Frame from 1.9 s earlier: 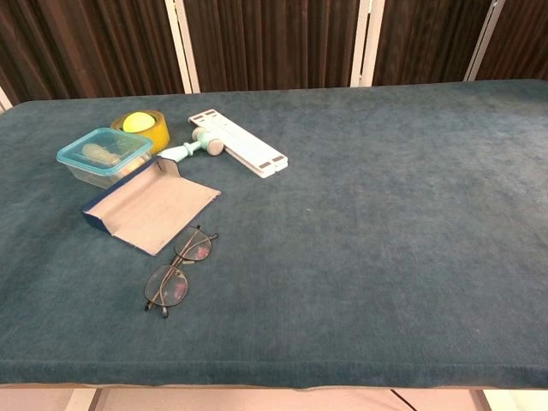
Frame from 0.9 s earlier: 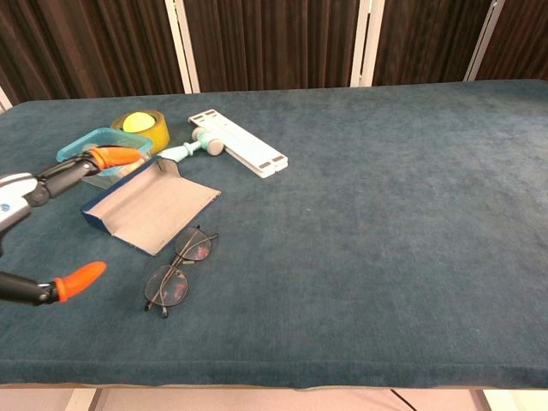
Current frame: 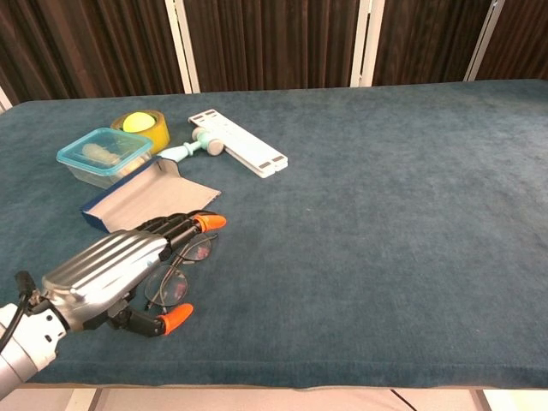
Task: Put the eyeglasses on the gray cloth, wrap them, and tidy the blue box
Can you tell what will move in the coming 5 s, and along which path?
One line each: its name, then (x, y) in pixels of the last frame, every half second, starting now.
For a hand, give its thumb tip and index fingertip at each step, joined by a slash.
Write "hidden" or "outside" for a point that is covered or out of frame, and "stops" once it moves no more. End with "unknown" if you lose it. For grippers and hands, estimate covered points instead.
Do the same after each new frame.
wire-frame eyeglasses: (179, 268) (178, 266) (172, 253) (168, 253) (168, 253) (167, 254) (164, 256) (162, 253) (165, 232) (174, 219) (180, 208)
robot hand with orange fingertips: (191, 307)/(224, 222) (177, 307)/(206, 227) (140, 283)/(164, 210) (150, 265)/(171, 185) (168, 265)/(184, 215) (173, 260)/(182, 232) (169, 256)/(172, 241) (165, 251)/(164, 242) (167, 230)/(164, 223) (175, 217)/(172, 210) (182, 206)/(178, 200)

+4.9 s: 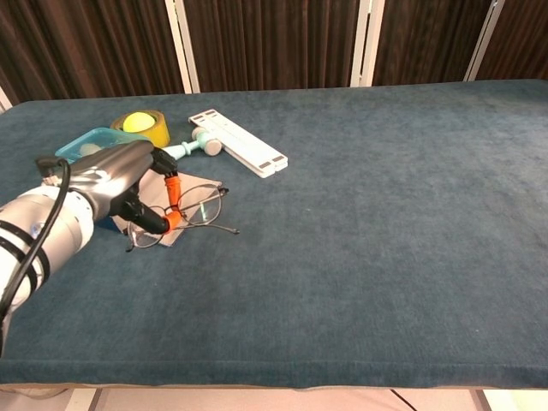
wire-frame eyeglasses: (176, 216) (193, 177) (166, 182) (155, 189) (145, 195) (144, 195) (146, 193) stops
clear container with teal lid: (104, 158) (104, 158) (91, 155) (85, 154) (79, 156) (78, 156) (78, 156) (73, 155) (67, 155) stops
robot hand with orange fingertips: (178, 214)/(176, 207) (195, 176)/(189, 169) (170, 176)/(164, 170) (159, 186)/(155, 179) (145, 194)/(142, 180) (147, 193)/(140, 140) (150, 190)/(144, 142) (147, 181)/(141, 138) (159, 171)/(154, 126) (186, 179)/(183, 126) (186, 192)/(185, 139)

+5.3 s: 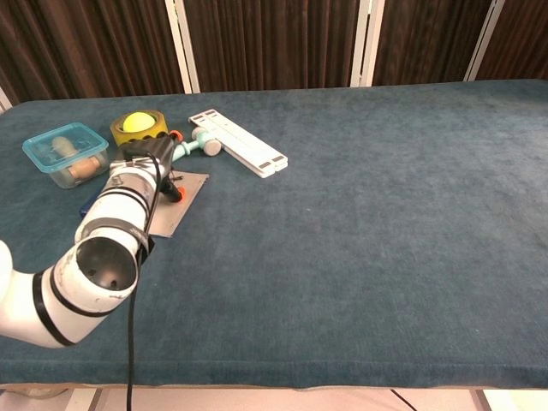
wire-frame eyeglasses: (142, 186) (137, 183) (128, 182) (118, 183) (116, 184) hidden (116, 184) (115, 184) (112, 182) (104, 177) hidden
blue glasses case with gray lining: (144, 195) (141, 194) (141, 194) (140, 194) (138, 193) (138, 193) (138, 193) (138, 193) (134, 191) (121, 187) (108, 184)
clear container with teal lid: (67, 155) (67, 155) (65, 155) (59, 156) (55, 156) stops
robot hand with orange fingertips: (182, 188)/(181, 139) (172, 184)/(167, 133) (159, 181)/(154, 132) (157, 176)/(151, 128) (186, 173)/(183, 118) (212, 187)/(214, 127) (207, 208)/(212, 149) (197, 218)/(204, 160) (182, 217)/(189, 163) (156, 216)/(164, 165) (126, 215)/(132, 162)

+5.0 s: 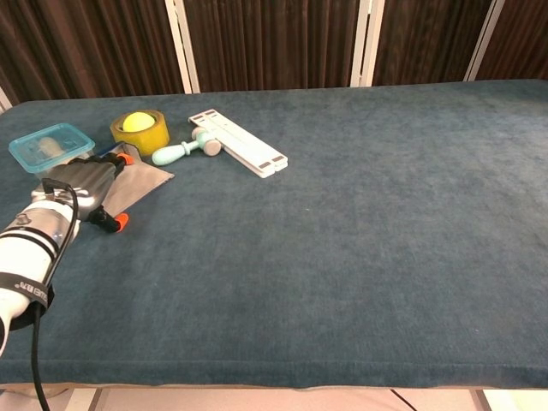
blue glasses case with gray lining: (108, 184) (98, 180) (93, 175) (93, 175) (93, 175) (104, 182) (102, 197) (106, 209) (115, 204) (123, 199) (125, 200)
clear container with teal lid: (53, 155) (45, 153) stops
robot hand with orange fingertips: (126, 215)/(132, 162) (105, 209)/(112, 158) (88, 187)/(96, 154) (94, 185)/(96, 173) (94, 185)/(95, 178) (96, 182)/(96, 174) (79, 192)/(81, 184) (82, 200)/(84, 192) (92, 190)/(94, 182) (102, 182)/(103, 174) (109, 183)/(111, 176)

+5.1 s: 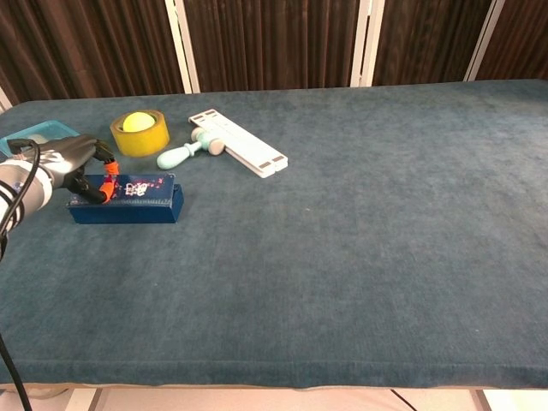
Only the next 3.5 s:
robot hand with orange fingertips: (110, 184)/(113, 176) (116, 180)/(121, 130) (110, 184)/(123, 129) (107, 218)/(135, 161) (127, 214)/(149, 169) (127, 208)/(146, 168) (122, 203)/(145, 148) outside

